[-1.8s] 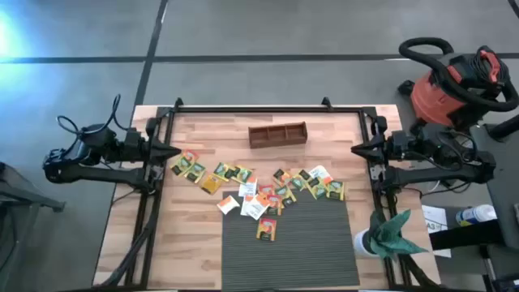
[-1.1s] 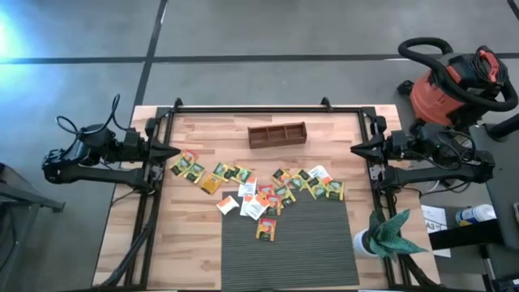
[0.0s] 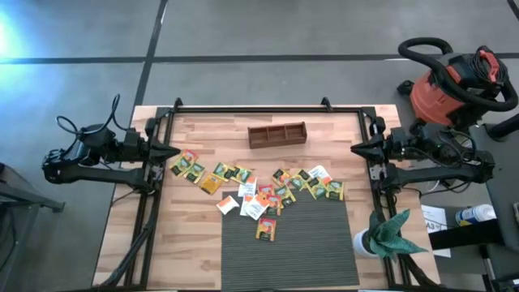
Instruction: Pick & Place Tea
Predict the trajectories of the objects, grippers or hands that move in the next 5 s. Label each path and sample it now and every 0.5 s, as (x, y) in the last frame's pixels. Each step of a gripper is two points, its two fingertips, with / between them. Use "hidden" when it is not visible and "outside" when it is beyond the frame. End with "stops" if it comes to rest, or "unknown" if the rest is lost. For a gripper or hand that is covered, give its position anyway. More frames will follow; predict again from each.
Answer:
robot's left gripper: (191, 154)/(191, 154) (191, 154)/(191, 154) (188, 141)/(188, 141) (197, 128)/(198, 129) (214, 129)/(215, 130) (220, 130)/(221, 131) (224, 146)/(225, 147) (232, 164)/(232, 164) (243, 166)/(243, 166) (263, 161)/(263, 161) (285, 167)/(285, 167)
robot's right gripper: (350, 151)/(349, 149) (346, 146)/(345, 145) (319, 139)/(319, 139) (317, 159)/(320, 158) (317, 161)/(324, 157) (297, 155)/(303, 153) (273, 160)/(278, 159) (261, 174)/(267, 172) (302, 173)/(309, 170) (323, 173)/(330, 172) (322, 177)/(329, 175)

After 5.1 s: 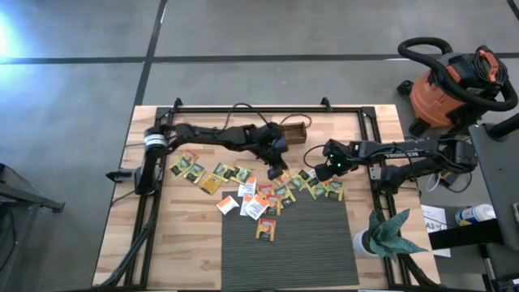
white and orange tea packet: (320, 176) (316, 178) (315, 179) (314, 180) (312, 174) (305, 151) (297, 129) (293, 115) stops
green and yellow tea packet: (316, 188) (312, 193) (311, 195) (309, 197) stops
robot's left gripper: (288, 169)/(288, 169) (296, 176)/(296, 176) (297, 179)/(297, 179) (295, 181)/(295, 181) (291, 163)/(291, 163) (281, 127)/(281, 127) (282, 115)/(284, 116) stops
robot's right gripper: (320, 178)/(327, 176) (311, 178)/(317, 176) (313, 183)/(318, 180) (311, 183)/(312, 182) (310, 170)/(310, 170) (306, 131)/(306, 131) (300, 115)/(300, 115) stops

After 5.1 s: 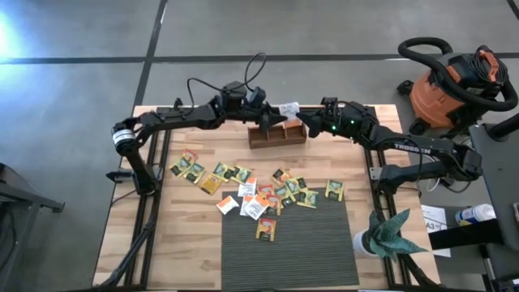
white and orange tea packet: (290, 115) (289, 117) (289, 122) (288, 127) (288, 132) (289, 132) (291, 131) (292, 128) stops
robot's left gripper: (286, 114)/(287, 118) (286, 117)/(286, 117) (282, 122)/(282, 122) (285, 132)/(285, 132) (285, 131)/(285, 131) (286, 131)/(286, 131) (285, 128)/(285, 130) (265, 130)/(268, 134) (237, 131)/(240, 134) (231, 132)/(234, 135) (231, 132)/(234, 135)
robot's right gripper: (296, 115)/(296, 115) (294, 116)/(294, 116) (295, 126)/(297, 124) (298, 122)/(301, 115) (291, 127)/(291, 121) (290, 131)/(290, 126) (291, 127)/(291, 127) (295, 118)/(295, 118) (293, 126)/(293, 126) (296, 120)/(296, 120) (294, 125)/(294, 125)

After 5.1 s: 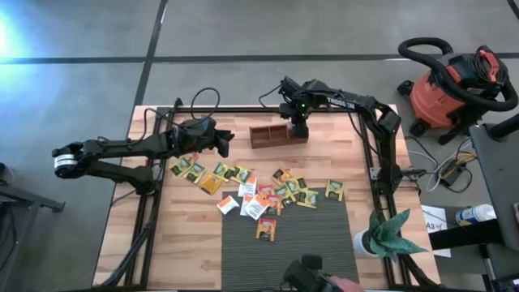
robot's left gripper: (231, 132)/(234, 135) (231, 133)/(234, 135) (231, 137)/(234, 140) (217, 173)/(218, 178) (210, 197)/(208, 202) (217, 205)/(215, 210) (220, 205)/(219, 210) (229, 204)/(228, 210) (226, 206)/(225, 212) stops
robot's right gripper: (294, 125)/(294, 125) (293, 123)/(293, 120) (294, 117)/(295, 109) (281, 128)/(283, 122) (271, 166)/(275, 159) (255, 179)/(260, 175) (256, 190)/(261, 188) (254, 196)/(259, 194) stops

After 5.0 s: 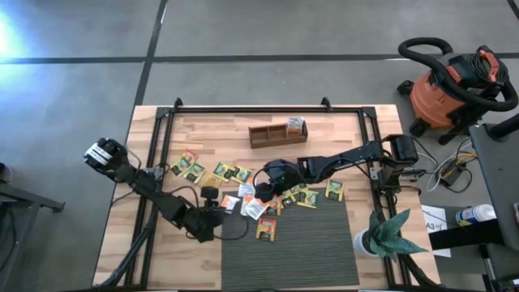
white and orange tea packet: (229, 204) (229, 200) (229, 197) (231, 187) (233, 168) (228, 152) (231, 150) (236, 152) (241, 153) (242, 158) (242, 163)
robot's left gripper: (226, 210)/(226, 215) (229, 208)/(229, 214) (229, 204)/(230, 209) (231, 194)/(231, 194) (229, 173)/(229, 173) (222, 151)/(222, 151) (226, 153)/(226, 153) (236, 160)/(236, 160) (236, 157)/(236, 157) (237, 159)/(237, 159) (238, 165)/(238, 165)
robot's right gripper: (255, 197)/(260, 195) (255, 197)/(260, 195) (256, 198)/(260, 195) (257, 197)/(261, 195) (246, 188)/(250, 185) (234, 153)/(239, 153) (233, 150)/(239, 150) (233, 149)/(239, 151) (235, 153)/(240, 154) (239, 158)/(241, 158) (254, 160)/(254, 160)

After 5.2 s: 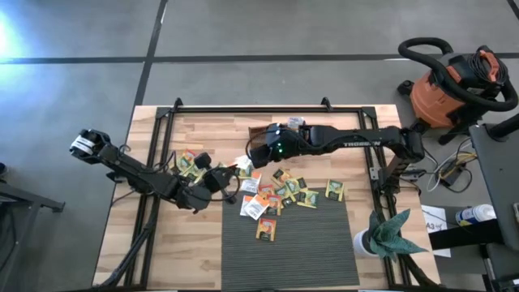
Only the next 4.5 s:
white and orange tea packet: (242, 165) (236, 156) (233, 150) (236, 147) (242, 146) (246, 145) (247, 141) (263, 135) (275, 129) (290, 127)
robot's left gripper: (238, 165)/(238, 165) (231, 159)/(231, 159) (228, 153)/(228, 153) (232, 151)/(232, 151) (242, 151)/(242, 151) (243, 150)/(243, 150) (244, 151)/(246, 153) (234, 147)/(239, 152) (230, 162)/(233, 167) (227, 164)/(229, 168)
robot's right gripper: (257, 155)/(257, 155) (255, 155)/(257, 154) (245, 145)/(252, 147) (242, 145)/(249, 147) (243, 144)/(249, 147) (247, 148)/(250, 149) (250, 144)/(250, 144) (265, 142)/(265, 142) (278, 131)/(278, 131) (295, 126)/(295, 126)

